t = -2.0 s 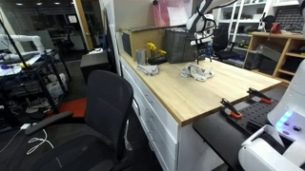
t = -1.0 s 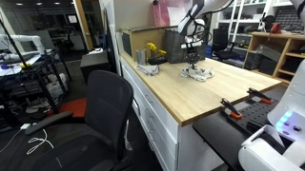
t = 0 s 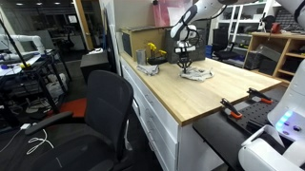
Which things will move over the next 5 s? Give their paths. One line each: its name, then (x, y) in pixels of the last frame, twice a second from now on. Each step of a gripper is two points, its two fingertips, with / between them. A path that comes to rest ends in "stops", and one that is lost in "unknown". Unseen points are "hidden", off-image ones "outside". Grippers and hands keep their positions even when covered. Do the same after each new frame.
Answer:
gripper: (185, 73)/(185, 73) (181, 74)/(181, 74) (182, 73)/(182, 73) (178, 74)/(178, 74) (174, 71)/(174, 71) (186, 67)/(186, 67) (189, 73)/(189, 73) (189, 75)/(188, 75) (187, 75)/(187, 75) (197, 71)/(196, 71) (199, 76)/(199, 76)

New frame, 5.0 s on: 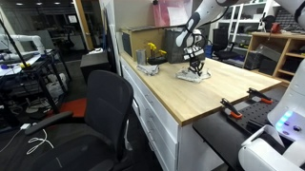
gripper: (199, 76)/(199, 76) (200, 77)/(200, 78) (210, 79)/(210, 79) (214, 76)/(214, 76) (213, 62)/(213, 62) (206, 58)/(206, 58) (204, 53)/(204, 53) (204, 44)/(203, 45) (210, 34)/(205, 39) (213, 30)/(206, 37) (215, 30)/(206, 36)

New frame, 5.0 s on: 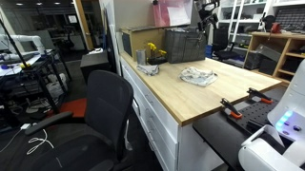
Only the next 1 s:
gripper: (215, 30)/(206, 36) (215, 29)/(204, 32) (212, 28)/(201, 30)

